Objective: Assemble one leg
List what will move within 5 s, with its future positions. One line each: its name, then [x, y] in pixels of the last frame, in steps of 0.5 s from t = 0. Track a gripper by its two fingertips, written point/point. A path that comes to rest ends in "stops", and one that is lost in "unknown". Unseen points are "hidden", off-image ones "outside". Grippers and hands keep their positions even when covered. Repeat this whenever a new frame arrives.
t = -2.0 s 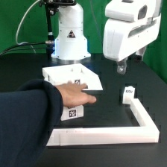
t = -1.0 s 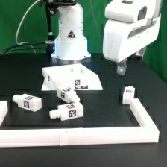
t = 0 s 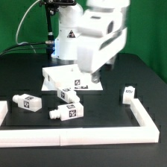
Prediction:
white tagged table leg: [68, 111] [68, 111] [68, 111] [68, 111] [68, 111] [65, 112] [55, 112] [48, 112] stops
gripper: [93, 82]/[104, 72] [89, 85]/[101, 74] [69, 105]/[76, 93] [64, 116]/[71, 103] [64, 118]/[71, 104] [63, 114]/[66, 108] [45, 114]/[49, 108] [44, 111]/[51, 101] [51, 78]/[64, 70] [48, 76]/[62, 69] [52, 58]/[68, 54]

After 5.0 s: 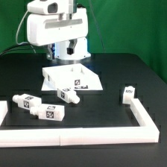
white square tabletop: [70, 76] [70, 76] [70, 76] [70, 76] [70, 76] [72, 76] [77, 77] [85, 75] [96, 74] [102, 76] [106, 79]
white tagged table leg: [68, 95] [68, 95] [68, 95] [68, 95] [68, 95] [68, 95] [69, 97] [73, 101] [74, 102] stops
gripper: [52, 58]/[68, 54] [48, 61]/[66, 58] [47, 64]/[65, 62] [45, 79]/[62, 75] [45, 84]/[62, 80] [49, 83]/[59, 80] [55, 82]/[57, 82] [62, 80]/[64, 79] [69, 75]/[71, 75] [75, 80]/[77, 80] [76, 82]/[78, 82]

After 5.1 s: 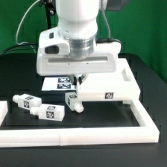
white square tabletop: [106, 80] [102, 92] [100, 105] [104, 111] [108, 113] [107, 112] [107, 112] [107, 112] [108, 109] [109, 107] [113, 106]
white tagged table leg: [74, 102] hidden hidden [72, 100] stops
gripper: [75, 86]/[77, 86] [72, 93]/[74, 93] [66, 107]/[68, 107] [68, 113]/[70, 113] [76, 117]/[78, 117] [75, 116]/[78, 116] [69, 116]/[84, 117] [68, 112]/[93, 114] [70, 110]/[95, 112] [74, 109]/[81, 110] [79, 96]/[81, 96]

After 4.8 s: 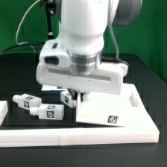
white square tabletop: [110, 105] [117, 109] [120, 111] [114, 110] [104, 112] [111, 111] [107, 112] [105, 111] [106, 113] [107, 115] [107, 115]
white tagged table leg: [71, 100] [71, 100] [71, 100] [71, 98] [69, 96] stops
gripper: [77, 98]/[79, 98] [84, 104]/[86, 104] [83, 112]/[86, 112] [79, 111]/[82, 111] [69, 111]/[71, 111] [75, 109]/[77, 109] [74, 110]/[75, 110] [72, 110]/[74, 110] [73, 110]/[75, 110] [75, 118]/[77, 118] [72, 117]/[80, 118]

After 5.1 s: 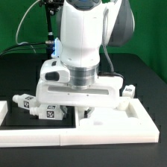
gripper: [70, 117]/[82, 118] [79, 96]/[105, 98] [86, 95]/[112, 97] [113, 85]/[139, 86] [113, 85]/[137, 87] [115, 87]/[139, 90] [122, 89]/[144, 93] [119, 89]/[141, 93] [118, 91]/[139, 95] [116, 92]/[136, 97] [121, 94]/[130, 96]

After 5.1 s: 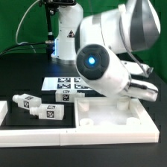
white tagged table leg: hidden [120, 76] [117, 75] [112, 73] [114, 77] [117, 82] [129, 86] [132, 92] [135, 100] [137, 103] [140, 103]
gripper: [121, 92]/[129, 94] [111, 73]/[121, 74] [107, 80]/[118, 80] [103, 69]/[115, 68] [105, 72]/[117, 72] [108, 72]/[120, 71] [119, 73]/[132, 72] [125, 79]/[138, 79] [126, 89]/[139, 88] [132, 91]/[144, 90] [131, 90]/[143, 89]

